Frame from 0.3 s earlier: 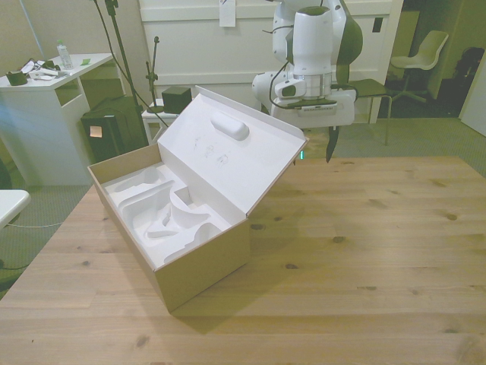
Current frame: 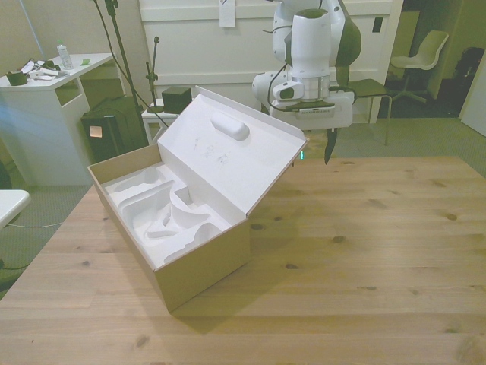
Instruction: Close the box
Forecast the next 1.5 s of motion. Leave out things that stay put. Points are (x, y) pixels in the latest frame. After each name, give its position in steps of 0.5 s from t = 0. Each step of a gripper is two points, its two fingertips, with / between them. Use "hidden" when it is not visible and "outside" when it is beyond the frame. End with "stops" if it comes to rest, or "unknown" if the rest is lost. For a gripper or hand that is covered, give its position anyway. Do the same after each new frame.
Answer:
cardboard box with hinged lid: (195, 194) (192, 191) (179, 199) (170, 214)
gripper: (294, 162)/(324, 160) (265, 137)/(298, 136) (176, 102)/(205, 98) (177, 122)/(207, 119)

